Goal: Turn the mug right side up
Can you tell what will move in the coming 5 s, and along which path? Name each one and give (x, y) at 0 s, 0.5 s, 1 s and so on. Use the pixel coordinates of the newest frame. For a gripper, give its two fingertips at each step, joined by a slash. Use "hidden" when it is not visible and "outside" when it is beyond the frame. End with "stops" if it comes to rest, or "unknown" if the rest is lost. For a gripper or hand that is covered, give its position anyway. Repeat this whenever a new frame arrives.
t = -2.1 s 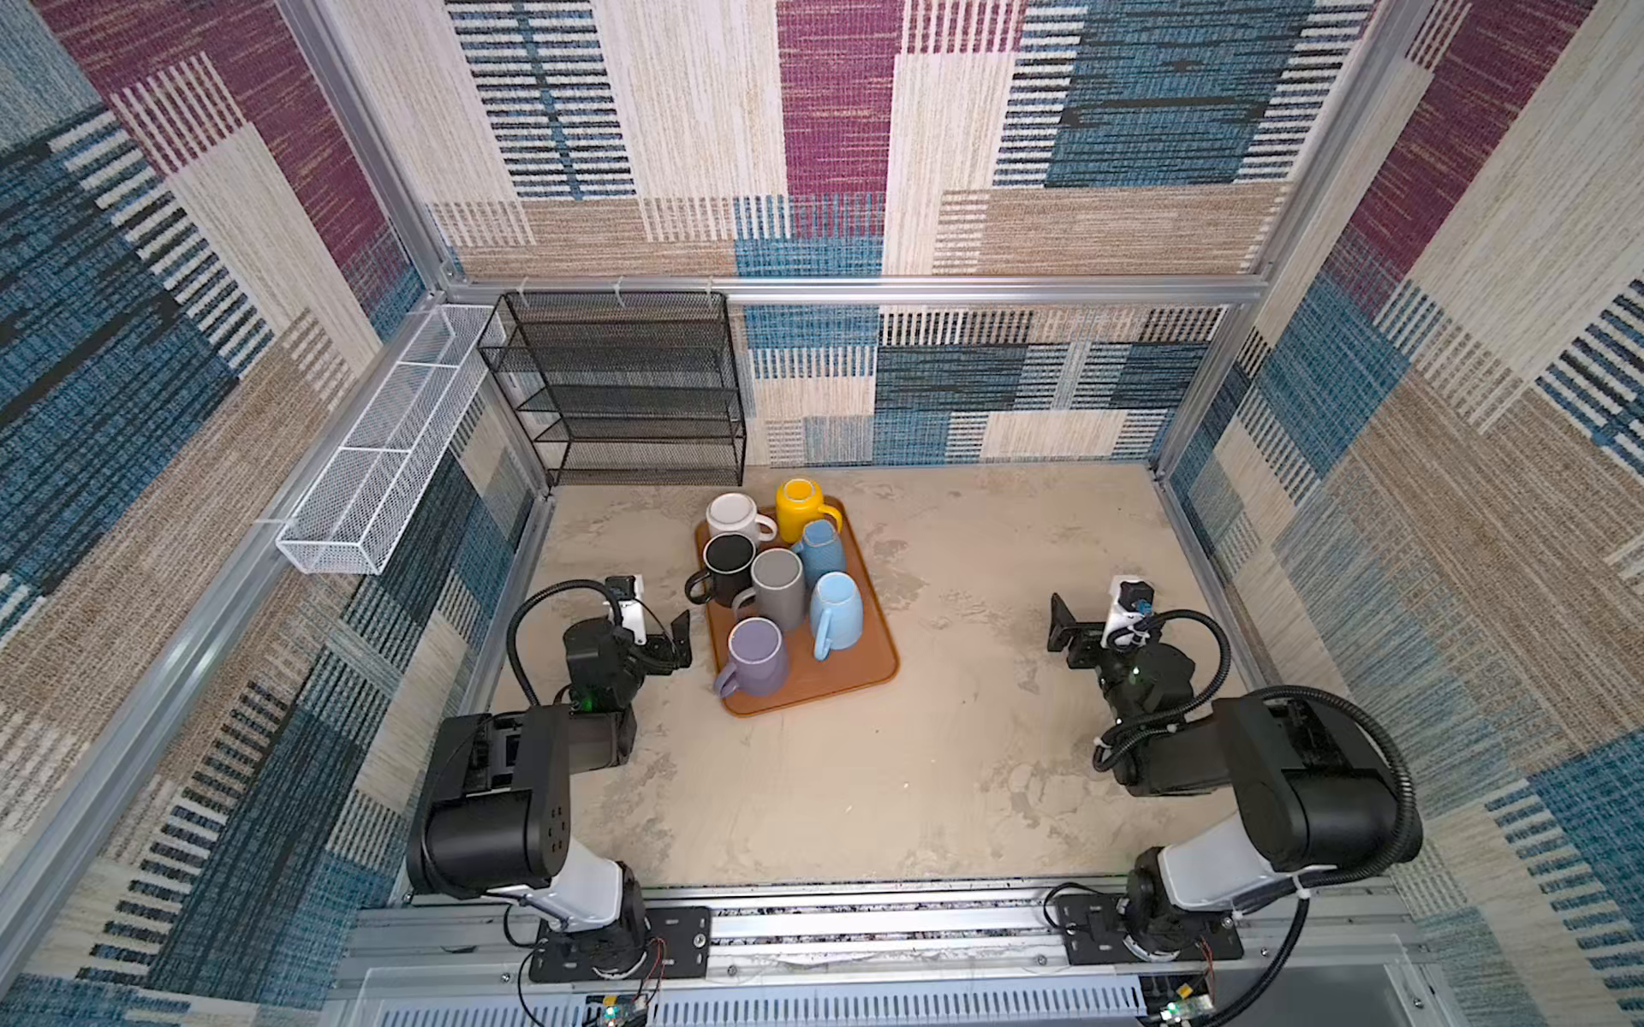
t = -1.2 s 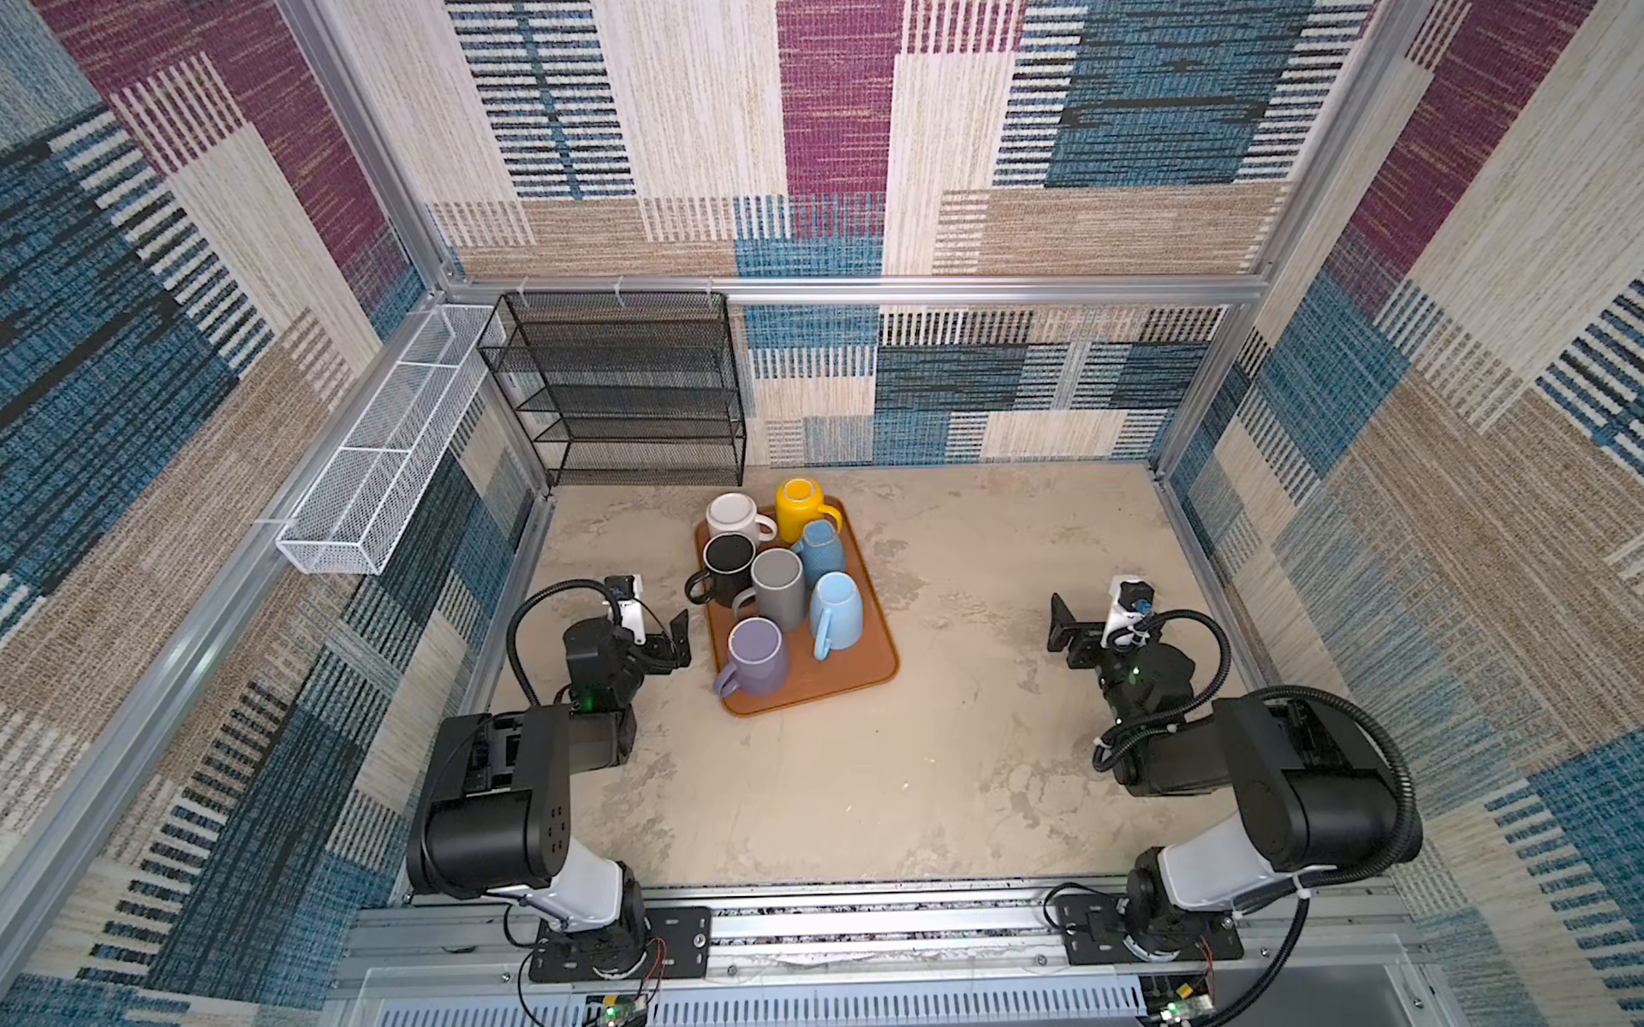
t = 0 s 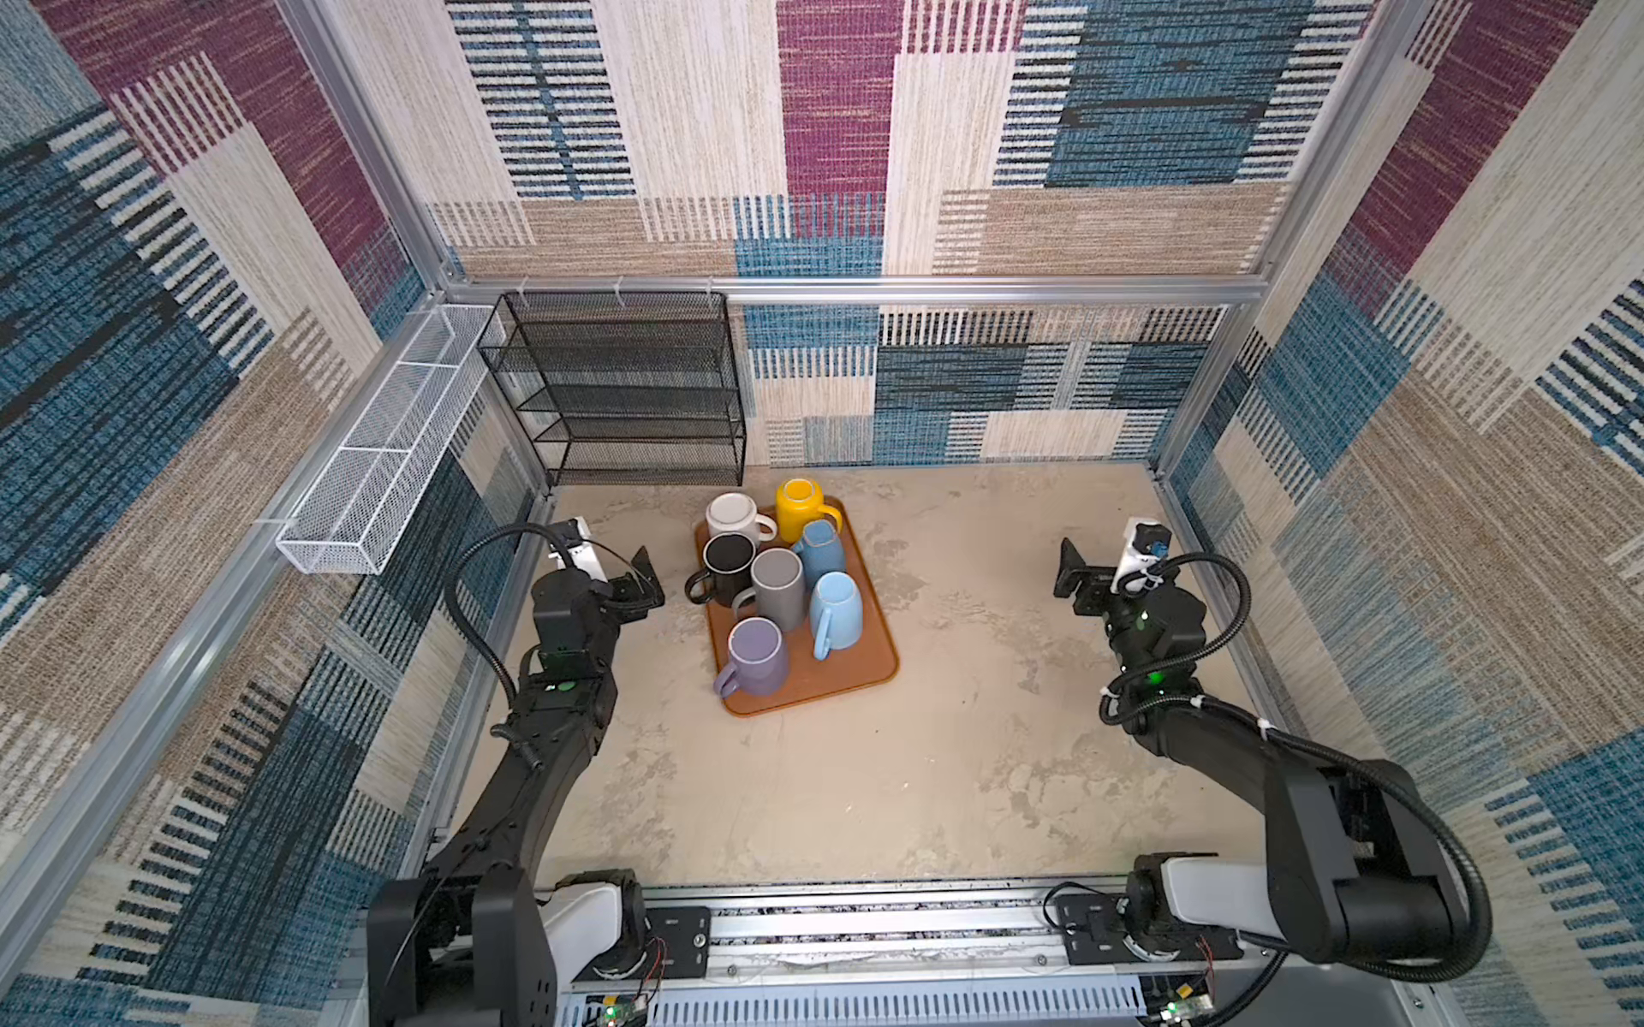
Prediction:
brown tray: (794, 603) (794, 603) (794, 603) (794, 603) (794, 603) (794, 603) (794, 603) (795, 605) (804, 616) (833, 644) (860, 681)
yellow mug: (804, 508) (804, 508) (804, 508) (804, 508) (804, 508) (804, 508) (804, 508) (805, 510) (816, 521) (851, 546) (893, 579)
light blue mug: (835, 611) (835, 611) (835, 611) (835, 611) (835, 611) (835, 611) (835, 611) (836, 613) (847, 628) (872, 664) (903, 708)
white mug: (737, 521) (737, 521) (737, 521) (737, 521) (737, 521) (737, 521) (737, 521) (738, 523) (749, 532) (781, 552) (819, 578)
black mug: (727, 567) (727, 567) (727, 567) (727, 567) (727, 567) (727, 567) (727, 567) (729, 569) (739, 579) (765, 601) (800, 629)
grey mug: (776, 585) (776, 585) (776, 585) (776, 585) (776, 585) (776, 585) (776, 585) (777, 587) (788, 598) (813, 626) (846, 663)
purple mug: (755, 657) (755, 657) (755, 657) (757, 657) (763, 655) (766, 654) (770, 652) (774, 654) (782, 668) (801, 699) (827, 739)
small steel-blue mug: (819, 549) (819, 549) (819, 549) (819, 549) (819, 549) (819, 549) (819, 549) (821, 551) (833, 563) (863, 593) (902, 634)
robot's left gripper: (577, 570)/(645, 553) (628, 634)/(684, 605) (667, 655)/(710, 636) (684, 656)/(718, 642) (696, 660)/(724, 649) (703, 658)/(720, 652) (712, 658)/(719, 655) (719, 657)/(720, 657) (725, 668)/(727, 668) (748, 694)/(749, 694) (774, 726)/(775, 726)
robot's right gripper: (1065, 542)/(1132, 546) (973, 532)/(1030, 524) (914, 580)/(944, 576) (886, 605)/(908, 602) (878, 618)/(895, 616) (877, 621)/(889, 620) (879, 626)/(887, 624) (883, 630)/(886, 630) (893, 645)/(895, 645) (921, 688)/(924, 688) (956, 744)/(959, 744)

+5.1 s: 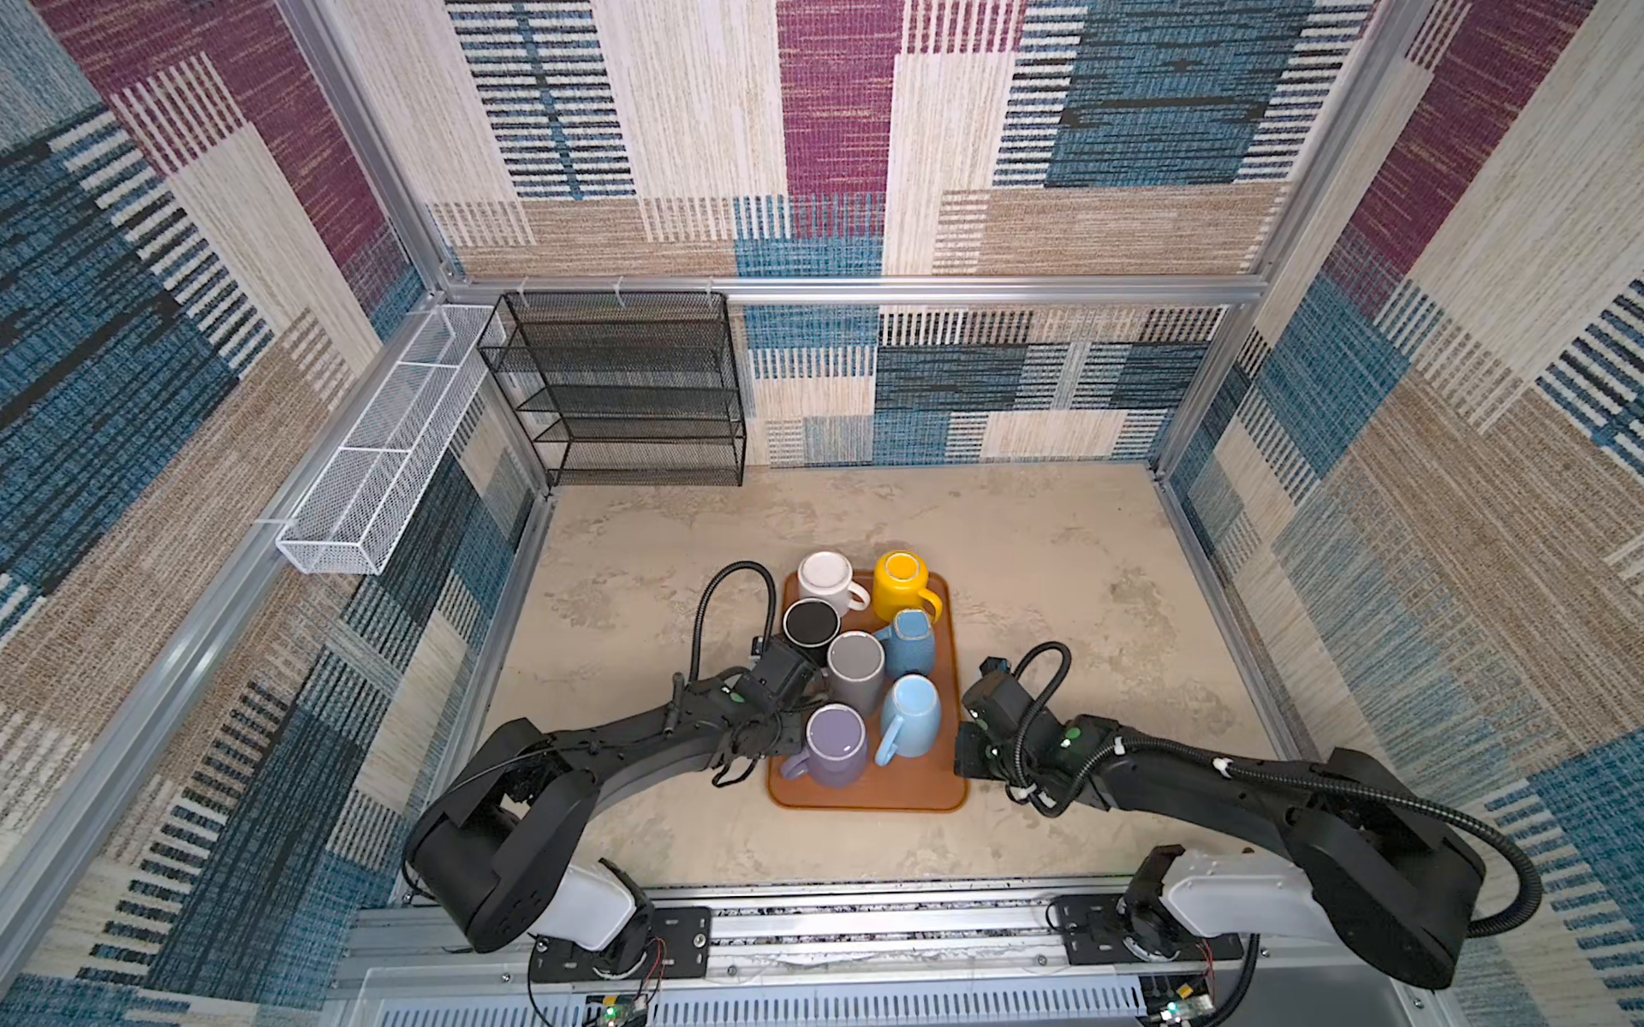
robot's left gripper: (777, 732)/(778, 732) (775, 763)/(776, 763) (772, 766)/(779, 766) (763, 743)/(780, 743) (756, 680)/(776, 680) (752, 646)/(771, 647) stops
robot's right gripper: (959, 752)/(962, 752) (964, 774)/(967, 774) (954, 778)/(970, 780) (955, 772)/(982, 775) (940, 683)/(971, 683) (953, 595)/(980, 591) (924, 598)/(949, 589) (910, 613)/(932, 603) (908, 621)/(927, 613) stops

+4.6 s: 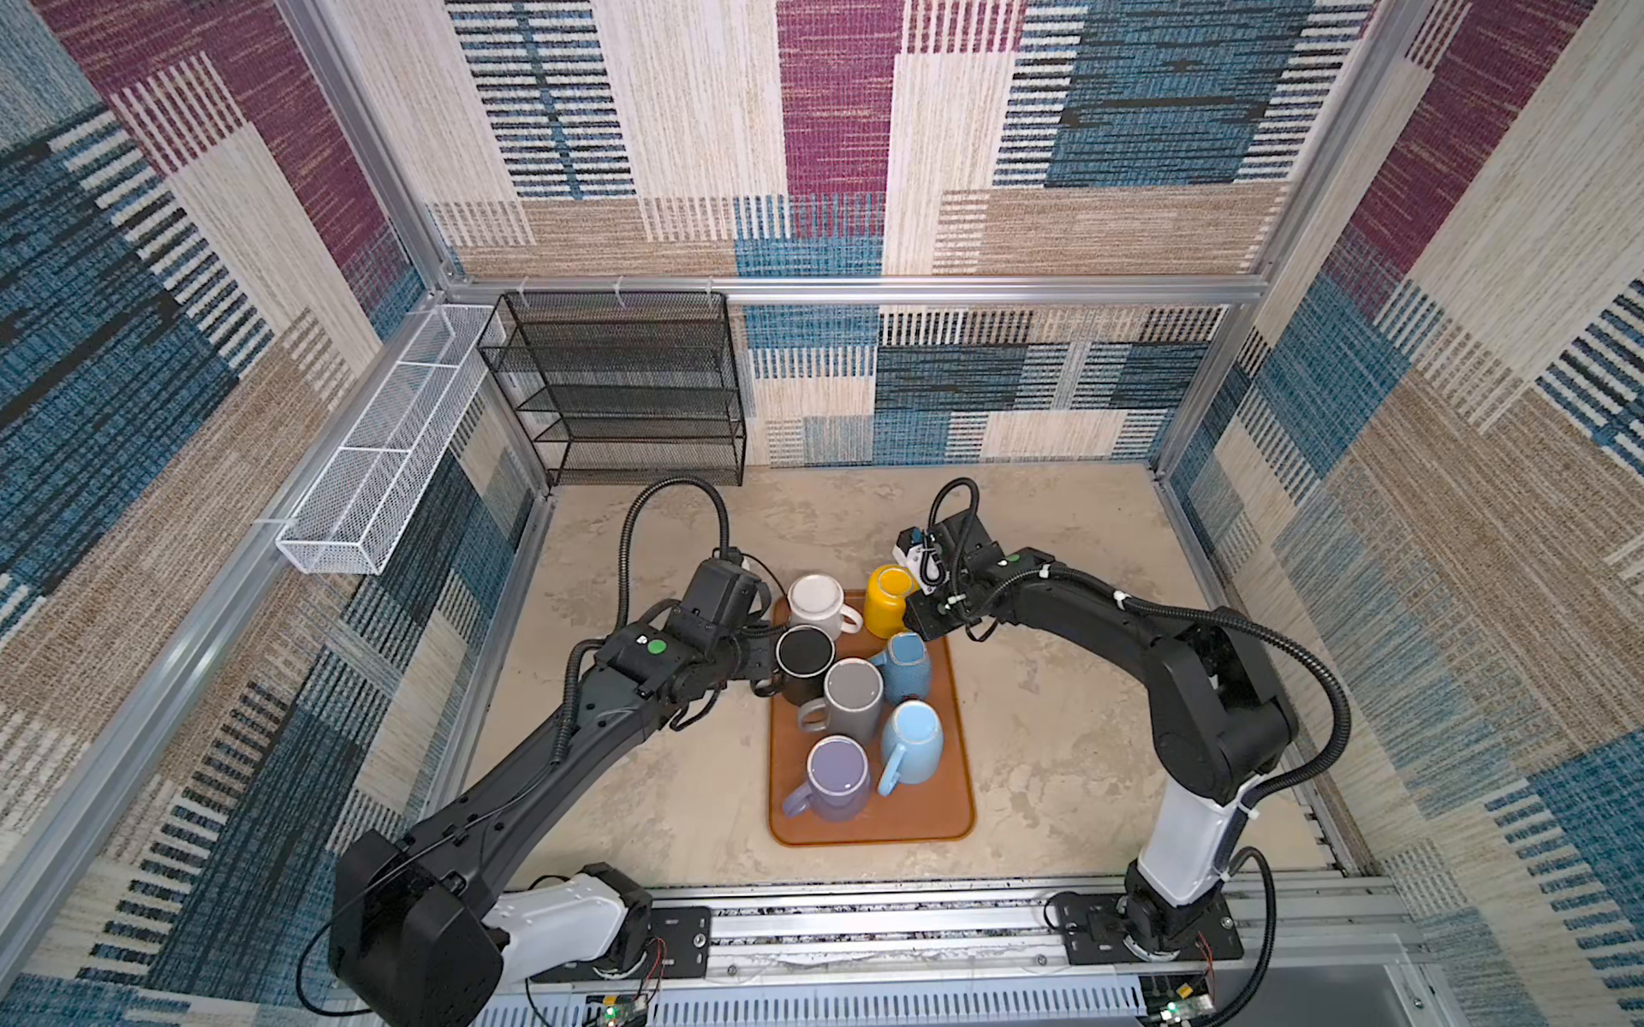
yellow mug: (891, 603) (896, 598) (904, 585) (900, 557) (891, 526) (868, 503) (858, 478) (846, 479) (834, 480) stops
robot's left gripper: (744, 643)/(762, 642) (740, 641)/(760, 641) (735, 641)/(757, 641) (734, 640)/(757, 639) (747, 620)/(769, 619) (782, 586)/(801, 585) (819, 561)/(832, 562) (834, 542)/(842, 545) (834, 534)/(841, 537) (829, 525)/(832, 527) (823, 524)/(825, 526)
robot's right gripper: (907, 621)/(919, 616) (912, 616)/(920, 612) (918, 601)/(927, 597) (921, 585)/(930, 582) (905, 550)/(914, 548) (886, 531)/(892, 531) (880, 512)/(884, 511) (873, 514)/(874, 512) (862, 520)/(862, 518) (843, 532)/(842, 529) (838, 534)/(836, 531)

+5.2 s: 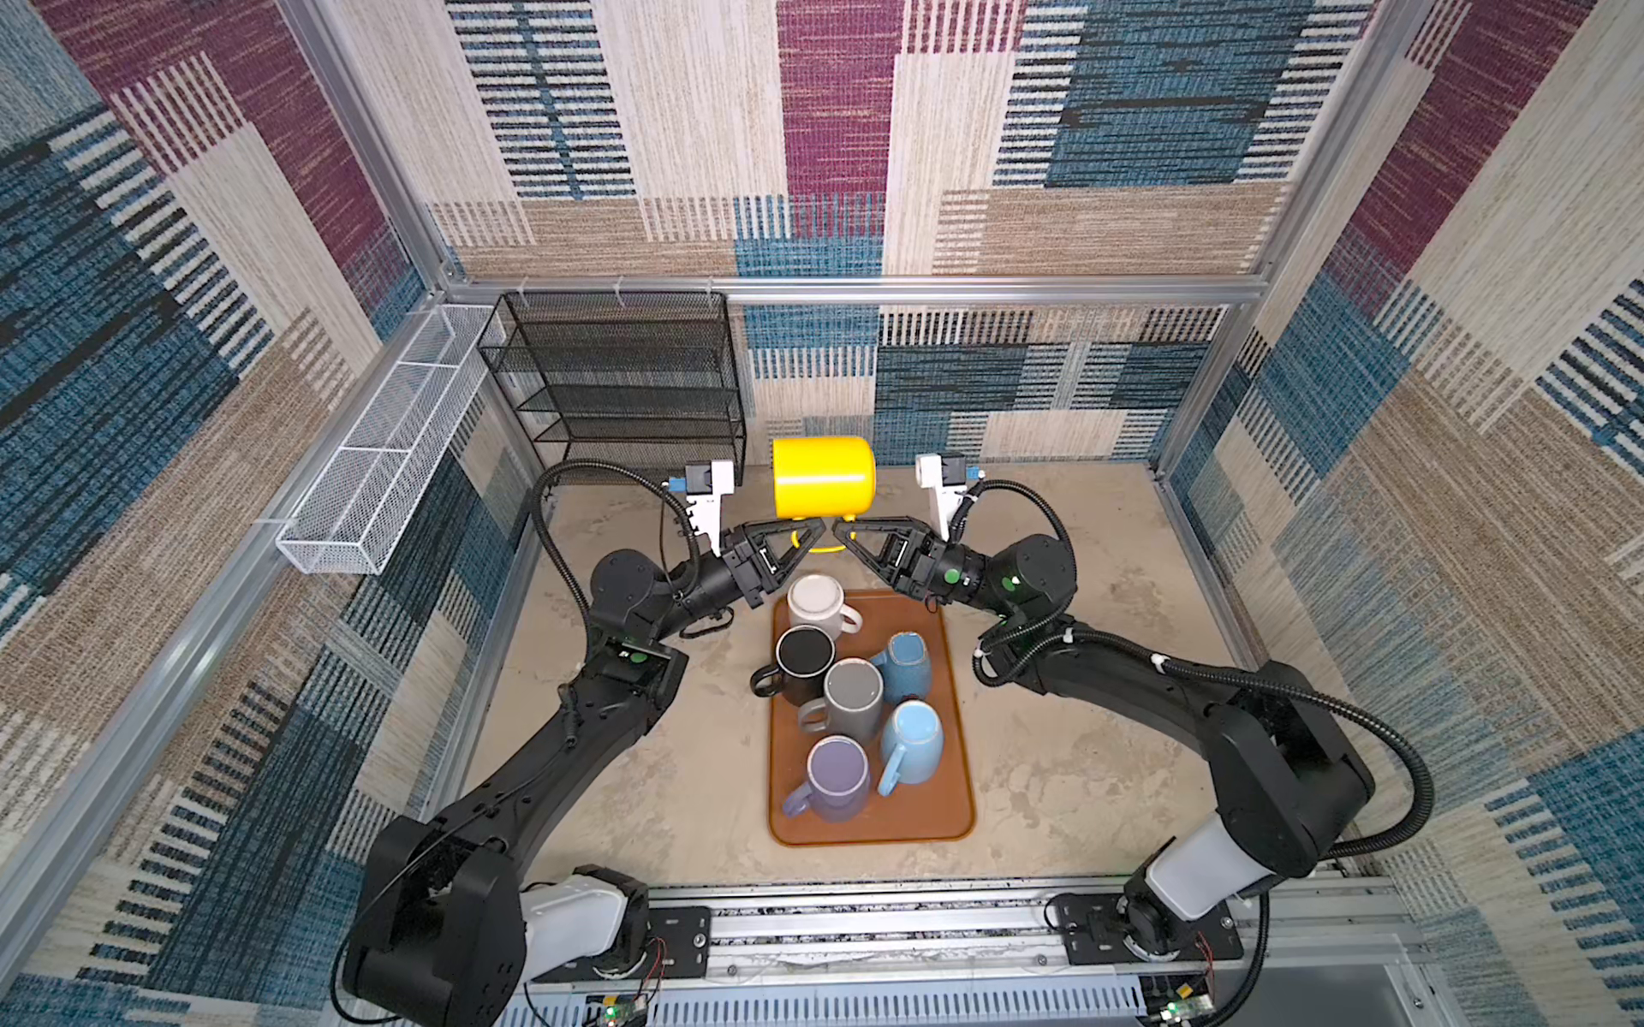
yellow mug: (825, 480) (816, 483) (809, 483) (769, 495) (705, 502) (663, 510) (671, 525) (679, 541) stops
robot's left gripper: (822, 523)/(823, 524) (818, 529)/(820, 531) (806, 525)/(809, 527) (776, 532)/(781, 531) (709, 532)/(714, 531) (657, 539)/(661, 538) (658, 550)/(663, 549) (678, 565)/(683, 564) stops
robot's right gripper: (834, 532)/(833, 529) (825, 553)/(824, 544) (844, 573)/(854, 546) (894, 546)/(929, 534) (915, 560)/(953, 554) (925, 567)/(967, 563) (928, 573)/(971, 572) stops

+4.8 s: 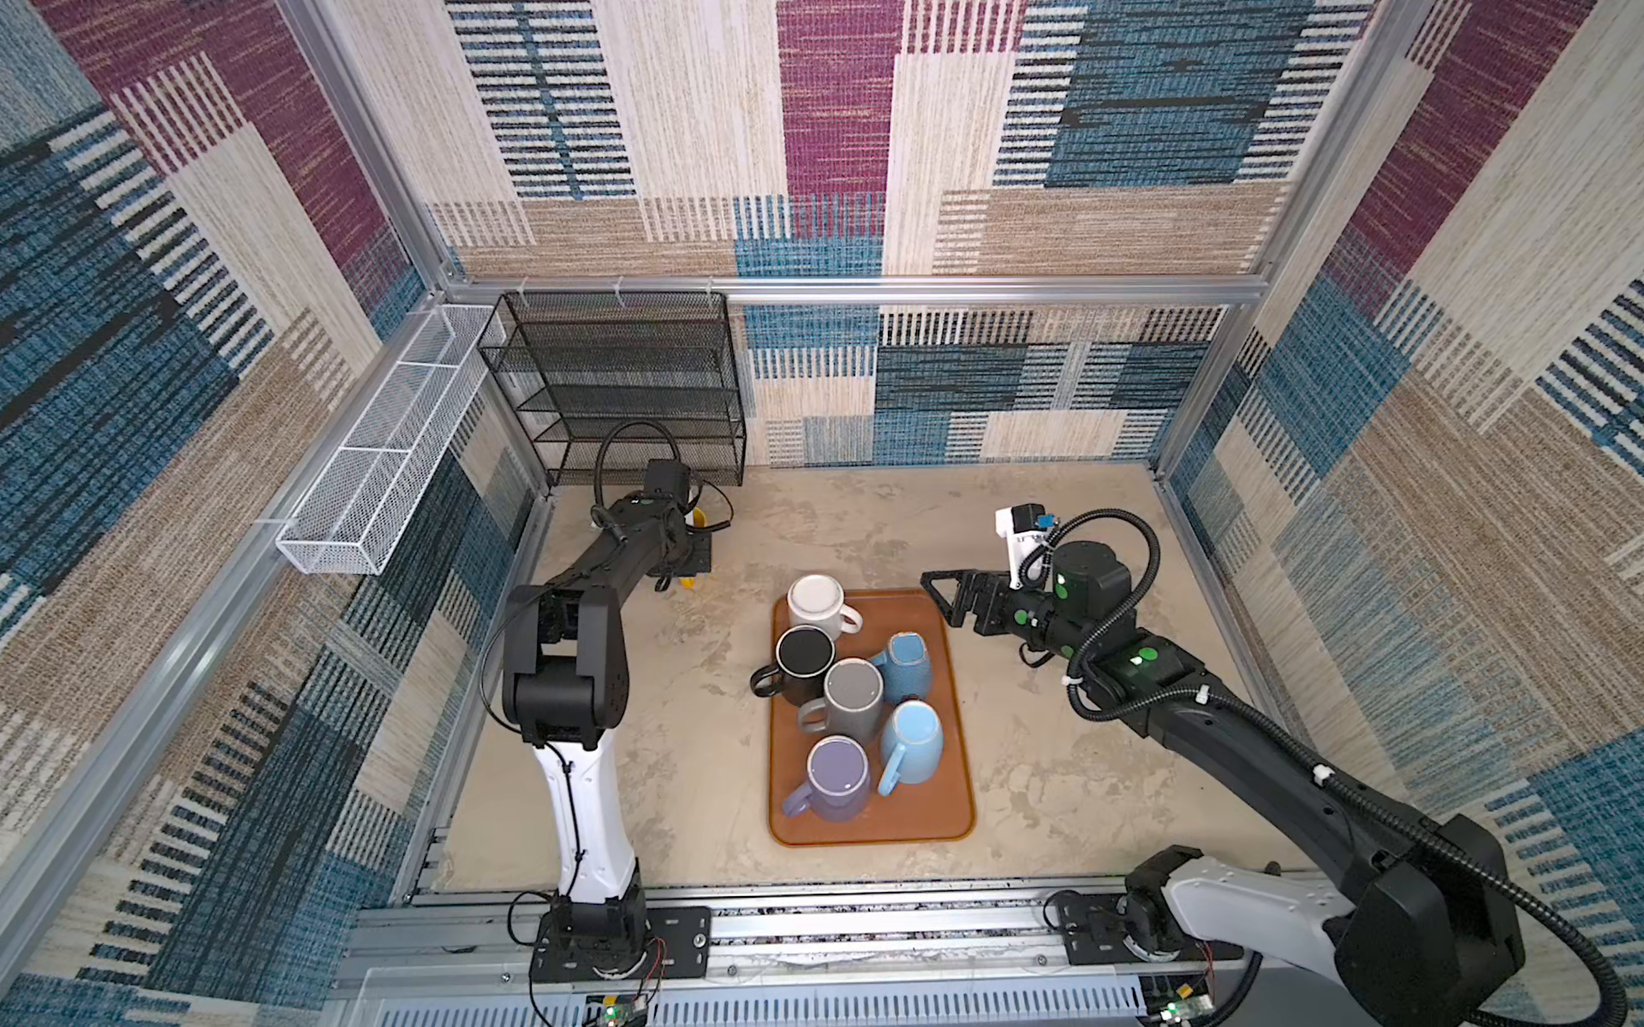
robot's left gripper: (687, 565)/(691, 565) (682, 569)/(695, 569) (665, 564)/(705, 563) (664, 569)/(709, 566) (689, 607)/(737, 600) stops
robot's right gripper: (923, 578)/(967, 579) (926, 581)/(969, 582) (928, 582)/(973, 582) (919, 616)/(968, 615) (896, 673)/(947, 669) (889, 726)/(949, 720) (897, 760)/(960, 749) (940, 773)/(983, 765) (941, 768)/(967, 761) (942, 774)/(962, 768) (945, 770)/(954, 767)

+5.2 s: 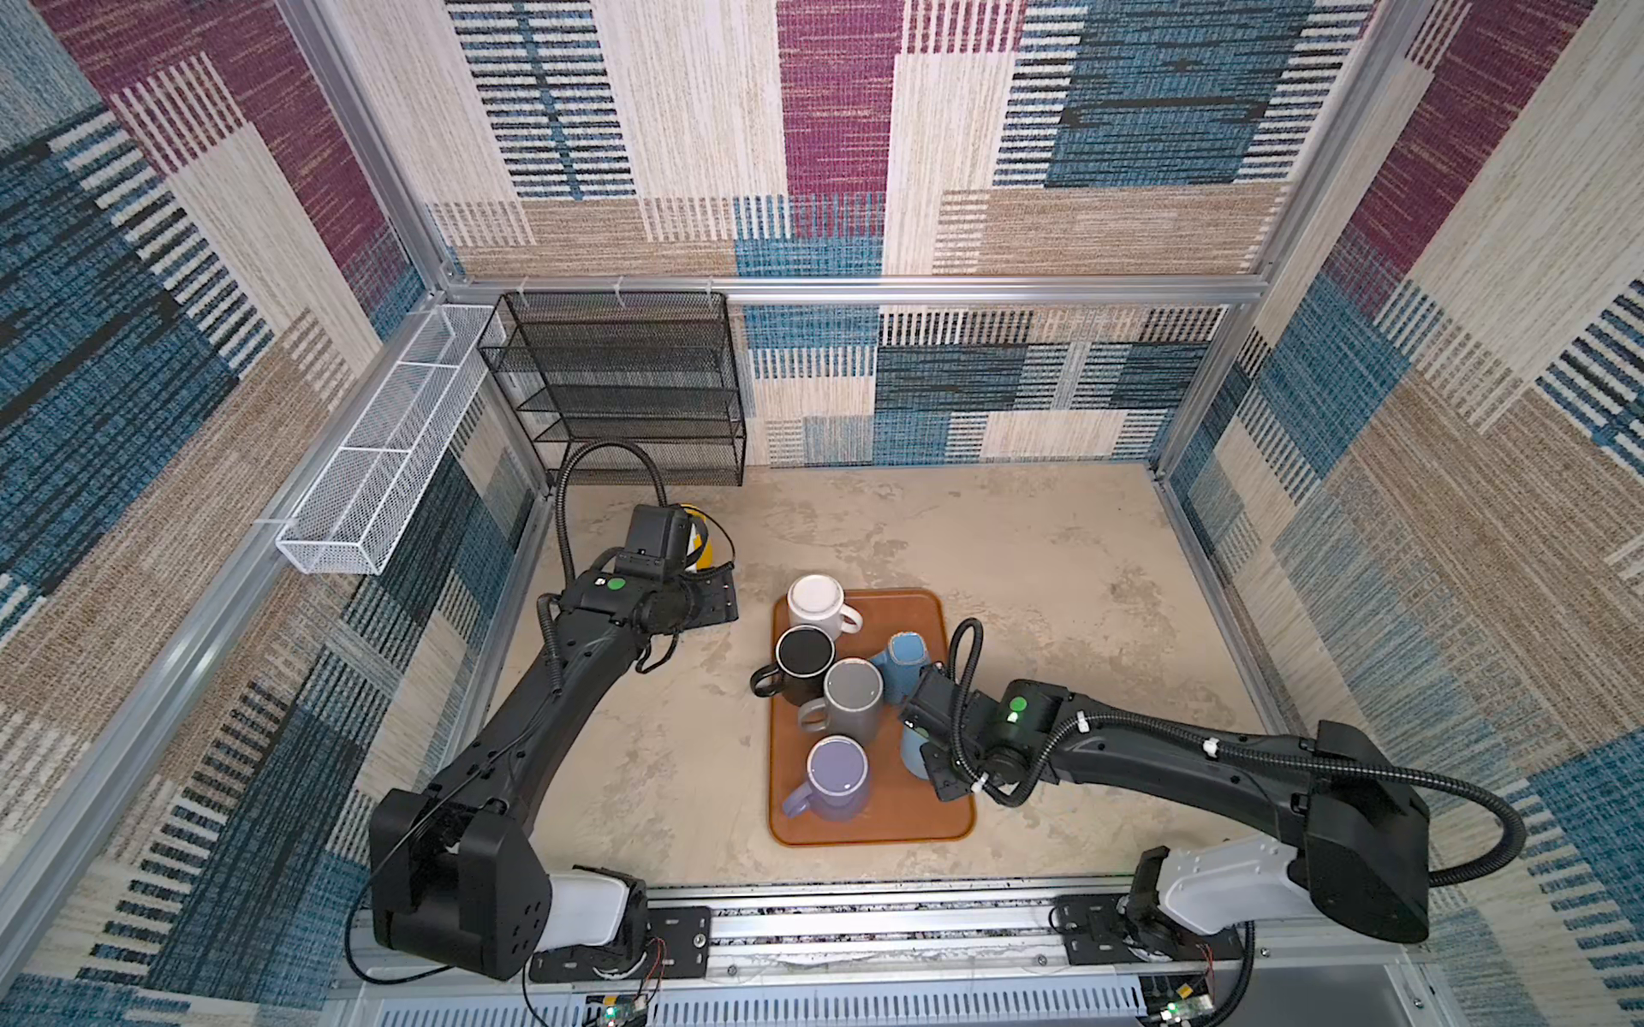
light blue mug: (930, 739) (922, 724) (913, 654) (899, 582) (876, 538) (850, 501) (827, 493) (809, 506) stops
robot's left gripper: (686, 604)/(734, 595) (682, 601)/(732, 592) (681, 600)/(731, 590) (698, 600)/(743, 591) (740, 582)/(775, 574) (773, 565)/(799, 560) (792, 558)/(810, 561) (793, 540)/(806, 547) stops
robot's right gripper: (947, 769)/(956, 766) (943, 754)/(952, 750) (931, 686)/(940, 682) (908, 615)/(916, 613) (882, 560)/(887, 558) (858, 537)/(861, 535) (837, 531)/(838, 529) (819, 544)/(820, 542) (806, 550)/(806, 547) stops

